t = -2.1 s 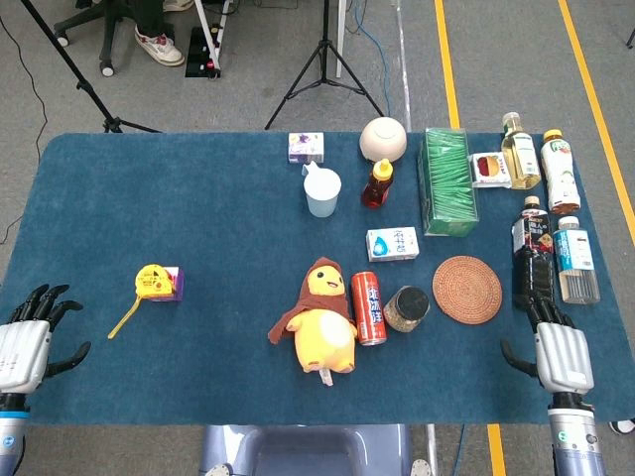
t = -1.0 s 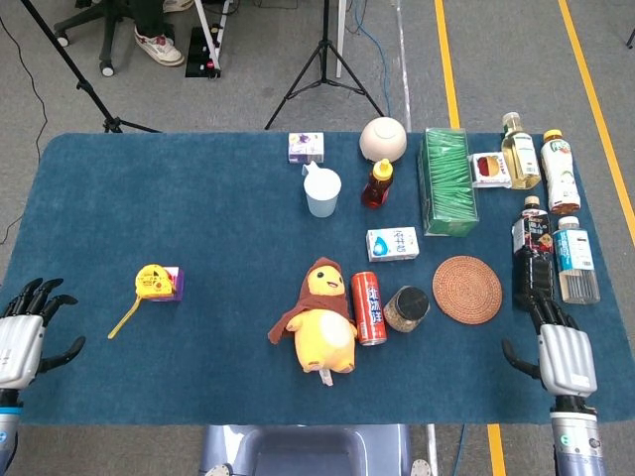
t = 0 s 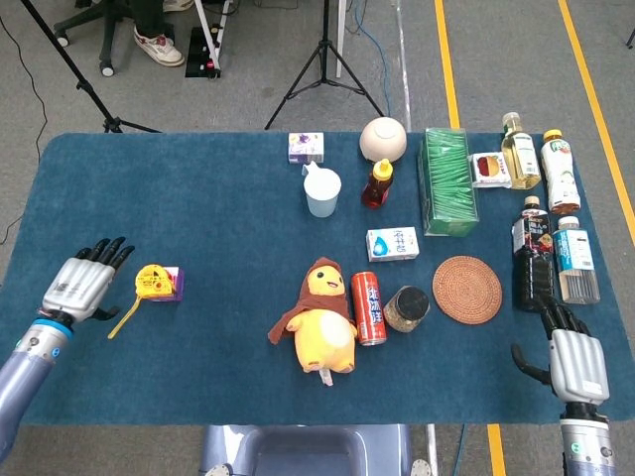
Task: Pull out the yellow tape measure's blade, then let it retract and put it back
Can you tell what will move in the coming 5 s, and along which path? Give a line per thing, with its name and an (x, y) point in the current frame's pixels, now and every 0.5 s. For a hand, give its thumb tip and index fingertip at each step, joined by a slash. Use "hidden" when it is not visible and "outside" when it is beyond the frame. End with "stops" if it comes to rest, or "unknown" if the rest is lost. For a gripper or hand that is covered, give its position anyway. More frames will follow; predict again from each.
yellow tape measure: (154, 282) (154, 282) (154, 282) (160, 277) (178, 274) (218, 278) (261, 281) (296, 283) (310, 277) (321, 270) (330, 274)
left hand: (118, 309)/(134, 248) (145, 304)/(161, 255) (154, 301)/(167, 258) (159, 293)/(169, 255) (176, 291)/(190, 254) (214, 295)/(234, 258) (254, 297)/(280, 261) (287, 299)/(317, 262) (299, 295)/(328, 256) (314, 287)/(337, 249) (324, 292)/(346, 252)
right hand: (514, 346)/(539, 300) (520, 348)/(543, 299) (526, 351)/(550, 302) (526, 350)/(551, 302) (508, 346)/(528, 298) (467, 336)/(480, 284) (426, 325)/(445, 266) (391, 317)/(417, 256) (359, 315)/(380, 252) (336, 304)/(356, 242) (335, 299)/(355, 237)

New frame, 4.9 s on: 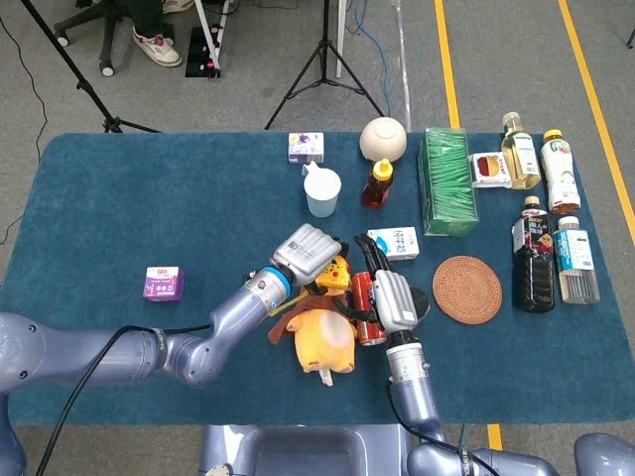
yellow tape measure: (330, 273) (328, 277) (322, 277) (318, 276) (311, 274) (310, 272) (311, 270) (307, 266) (292, 260) (272, 256) (246, 251)
left hand: (324, 291)/(346, 251) (321, 295)/(344, 255) (314, 295)/(337, 256) (309, 294)/(333, 255) (301, 293)/(326, 253) (302, 290)/(326, 250) (303, 289)/(326, 249) (298, 286)/(321, 246) (282, 279)/(306, 239) (263, 276)/(286, 235) (237, 271)/(259, 229)
right hand: (335, 299)/(355, 238) (334, 296)/(356, 235) (335, 294)/(358, 234) (337, 293)/(360, 234) (343, 287)/(362, 239) (348, 282)/(354, 259) (352, 280)/(354, 272) (356, 278)/(358, 271) (365, 276)/(367, 268) (378, 271)/(379, 263) (399, 264)/(401, 257)

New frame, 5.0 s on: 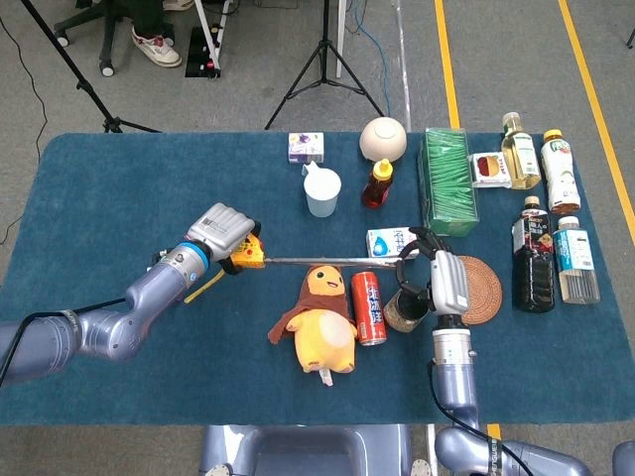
yellow tape measure: (246, 251) (215, 248) (194, 246) (193, 247) (221, 248) (265, 250) (272, 250) (218, 254) (164, 273) (145, 279) (154, 282)
left hand: (237, 271)/(259, 229) (208, 268)/(228, 226) (187, 265)/(205, 224) (186, 266)/(204, 224) (214, 266)/(234, 225) (258, 269)/(278, 228) (264, 269)/(284, 228) (210, 274)/(232, 232) (159, 293)/(174, 251) (142, 299)/(154, 258) (151, 302)/(164, 260)
right hand: (399, 264)/(401, 257) (420, 257)/(423, 250) (438, 253)/(441, 246) (443, 253)/(446, 247) (418, 256)/(419, 249) (375, 264)/(373, 253) (364, 265)/(396, 205) (381, 261)/(409, 202) (381, 265)/(407, 207) (383, 267)/(410, 210) (386, 268)/(413, 209)

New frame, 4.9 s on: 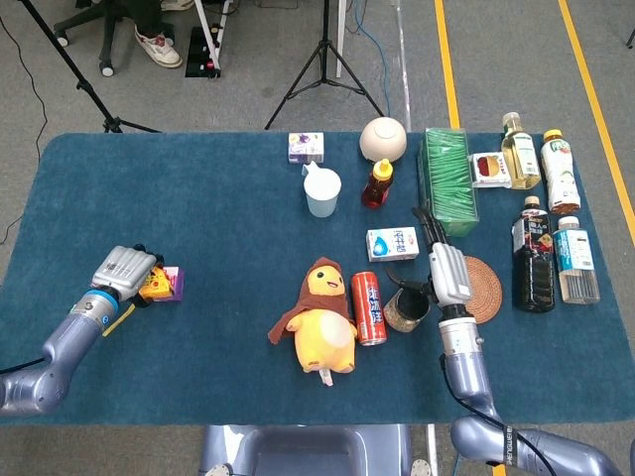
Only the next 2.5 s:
left hand: (150, 302)/(163, 261) (154, 298)/(168, 258) (150, 299)/(168, 248) (138, 289)/(147, 225) (96, 288)/(92, 254) (72, 312)/(62, 290)
right hand: (386, 268)/(413, 209) (387, 268)/(413, 209) (388, 267)/(414, 209) (396, 263)/(422, 207) (425, 274)/(441, 230) (465, 293)/(479, 265)

